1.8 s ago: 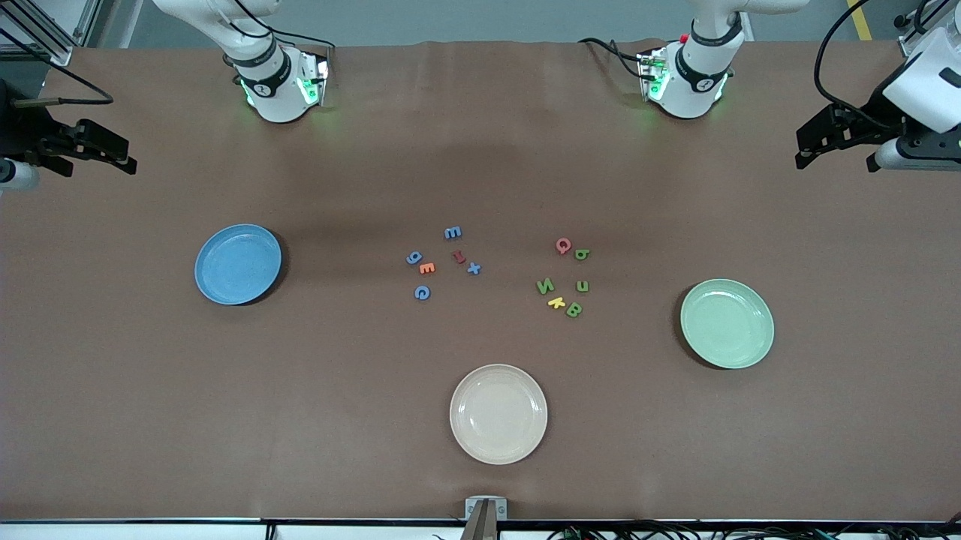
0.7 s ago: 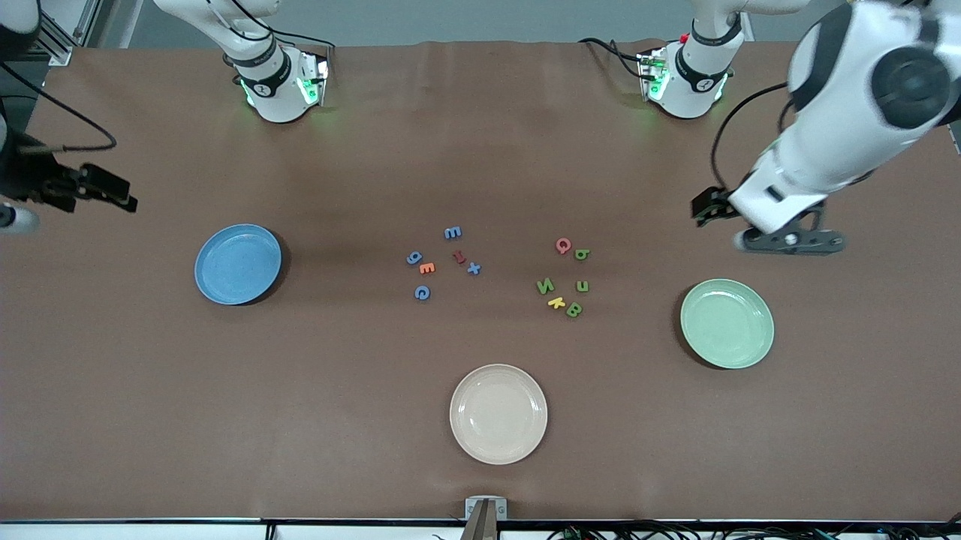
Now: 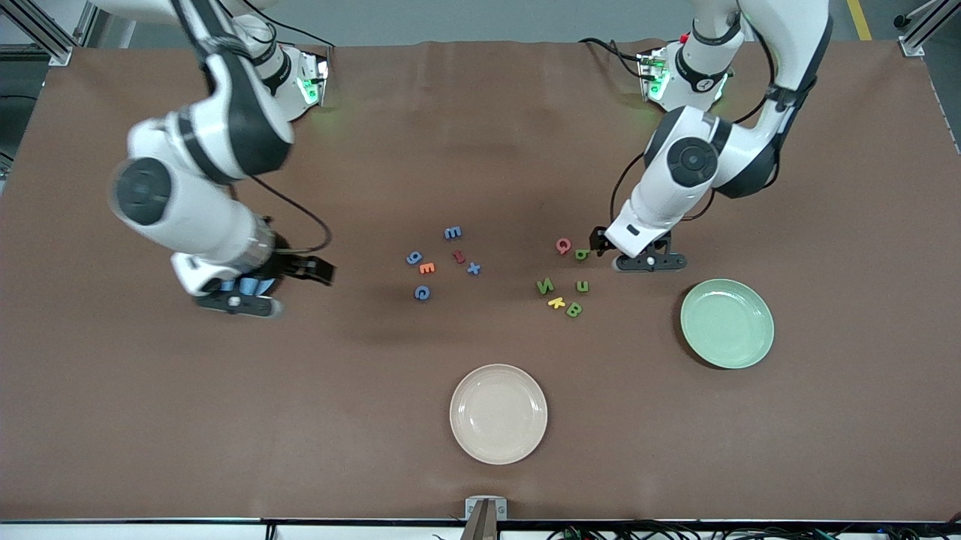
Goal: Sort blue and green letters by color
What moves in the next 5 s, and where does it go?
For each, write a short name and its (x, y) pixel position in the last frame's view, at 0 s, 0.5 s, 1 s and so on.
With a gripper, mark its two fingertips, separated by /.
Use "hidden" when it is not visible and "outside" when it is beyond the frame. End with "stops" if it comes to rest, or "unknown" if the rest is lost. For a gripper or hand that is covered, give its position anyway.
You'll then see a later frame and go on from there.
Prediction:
blue letter G: (422, 293) (422, 293) (422, 293) (422, 293) (422, 293) (423, 293) (418, 296) (379, 300) (296, 299) (273, 285) (257, 274)
green letter p: (581, 253) hidden hidden hidden hidden hidden hidden hidden (682, 295) (704, 311) (721, 322)
robot's left gripper: (601, 253)/(636, 252) (567, 252)/(595, 250) (568, 251)/(593, 250) (570, 252)/(593, 250) (572, 253)/(594, 252) (572, 253)/(592, 252) (575, 254)/(589, 253) (601, 271)/(616, 269) (695, 293)/(710, 292) (723, 306)/(738, 305) (712, 316)/(751, 314)
robot's right gripper: (280, 274)/(326, 280) (387, 276)/(427, 282) (396, 283)/(435, 287) (402, 286)/(439, 291) (411, 284)/(444, 288) (414, 287)/(438, 290) (418, 288)/(431, 290) (379, 294)/(392, 294) (272, 288)/(286, 285) (225, 256)/(240, 252) (218, 256)/(249, 247)

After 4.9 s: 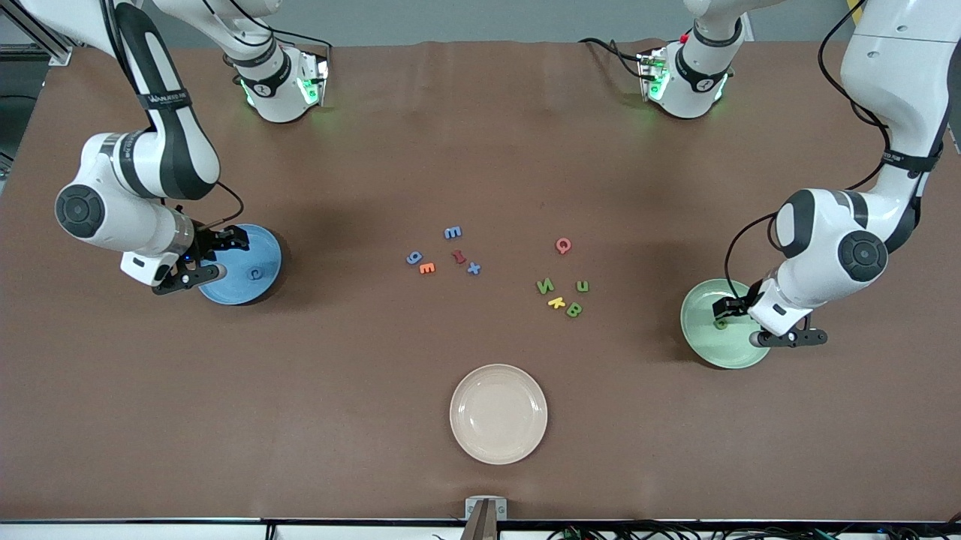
robot's left gripper: (718, 317)/(750, 315) (641, 303)/(681, 299) (581, 287)/(616, 281) (571, 286)/(599, 280) (577, 286)/(592, 283) (616, 304)/(627, 301) (686, 312)/(697, 310) (727, 317)/(738, 315) (721, 317)/(732, 315) (719, 316)/(730, 315) (709, 320)/(741, 316)
robot's right gripper: (215, 256)/(246, 246) (261, 256)/(293, 250) (344, 254)/(374, 252) (394, 247)/(423, 248) (400, 243)/(429, 244) (406, 247)/(434, 249) (408, 251)/(437, 252) (405, 257)/(433, 258) (409, 260)/(428, 260) (411, 261)/(423, 261) (384, 261)/(395, 261)

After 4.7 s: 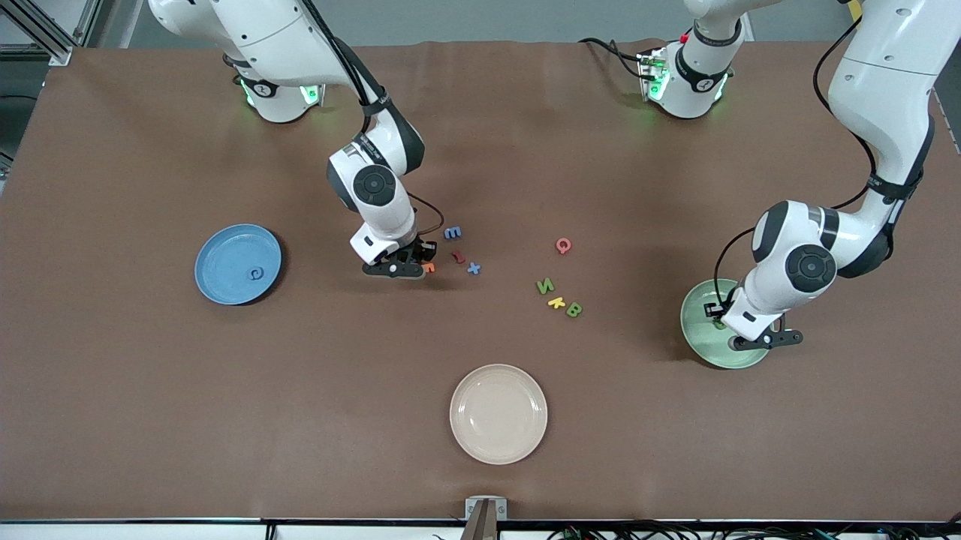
robot's left gripper: (715, 317)/(731, 315) (705, 325)/(745, 320) (656, 323)/(696, 316) (587, 309)/(619, 294) (569, 308)/(591, 285) (569, 314)/(587, 290) (564, 317)/(579, 294) (566, 320)/(580, 298) (571, 320)/(578, 309) (602, 328)/(611, 317) (668, 325)/(680, 316)
robot's right gripper: (406, 262)/(419, 262) (346, 263)/(358, 262) (272, 267)/(283, 264) (228, 273)/(241, 268) (209, 277)/(249, 263) (287, 261)/(328, 256) (396, 228)/(436, 225) (435, 224)/(472, 218) (438, 222)/(474, 217) (440, 228)/(475, 223) (443, 231)/(473, 227)

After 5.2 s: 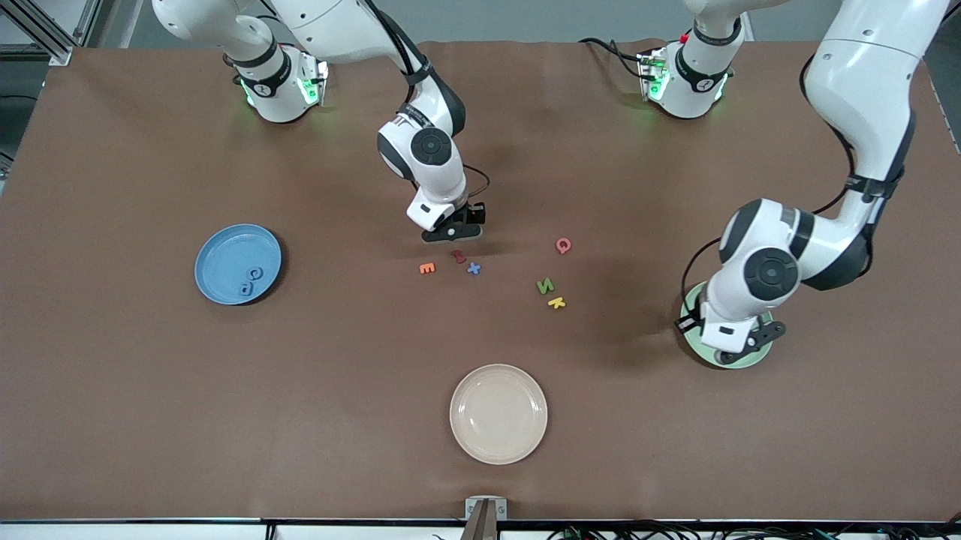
robot's left gripper: (688, 323)/(701, 315) (724, 312)/(738, 307) (718, 314)/(732, 310) (715, 317)/(729, 313) (717, 319)/(731, 315) (717, 320)/(732, 316) (704, 327)/(743, 318) (641, 311)/(682, 301) (569, 288)/(607, 279) (539, 287)/(572, 275) (534, 289)/(560, 278)
robot's right gripper: (446, 232)/(472, 228) (452, 233)/(468, 231) (430, 241)/(446, 239) (351, 250)/(368, 245) (252, 253)/(268, 246) (231, 254)/(261, 238) (250, 252)/(288, 240) (296, 234)/(341, 232) (287, 244)/(334, 247) (393, 230)/(435, 242) (440, 242)/(478, 255)

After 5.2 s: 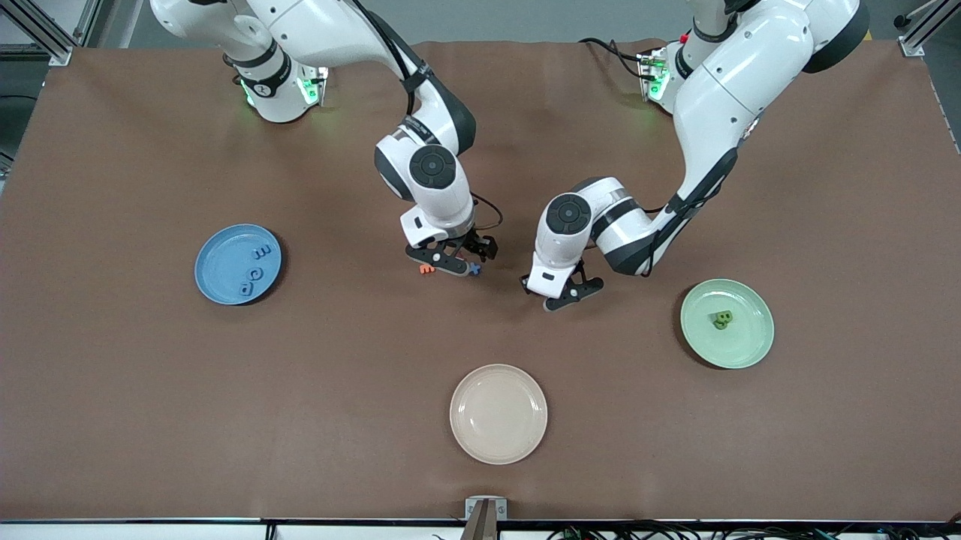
robot's left gripper: (537, 290)/(558, 281) (551, 296)/(563, 290) (595, 315)/(608, 309) (672, 327)/(686, 322) (726, 319)/(741, 316) (730, 317)/(745, 314) (717, 318)/(731, 316) stops
robot's right gripper: (448, 245)/(484, 257) (459, 248)/(495, 258) (465, 259)/(499, 269) (466, 264)/(496, 273) (467, 265)/(495, 274) (473, 267)/(489, 272) (476, 269)/(486, 272) (445, 281)/(456, 284) (353, 287)/(365, 288) (277, 262)/(289, 260) (235, 255)/(255, 252)

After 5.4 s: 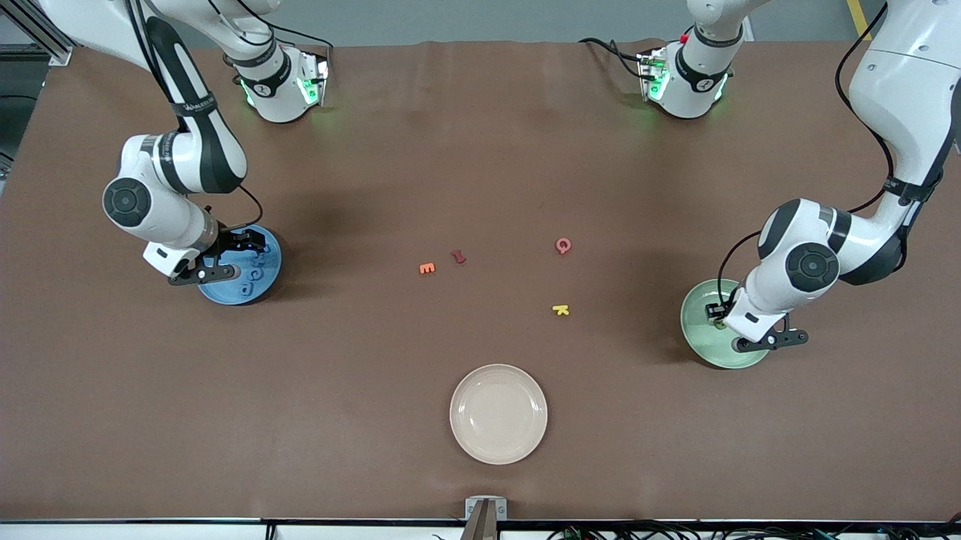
robot's left gripper: (715, 318)/(739, 314) (709, 325)/(751, 319) (743, 341)/(792, 338) (772, 326)/(829, 322) (767, 283)/(829, 278) (802, 221)/(863, 217) (796, 182)/(859, 180) (791, 190)/(853, 188) (788, 197)/(849, 195) (788, 196)/(851, 196) (794, 195)/(857, 196)
robot's right gripper: (220, 255)/(259, 249) (210, 256)/(250, 250) (198, 240)/(239, 234) (190, 239)/(233, 233) (154, 221)/(202, 218) (104, 219)/(158, 213) (89, 244)/(143, 240) (78, 240)/(133, 237) (75, 208)/(133, 202) (68, 203)/(126, 199) (55, 189)/(114, 185)

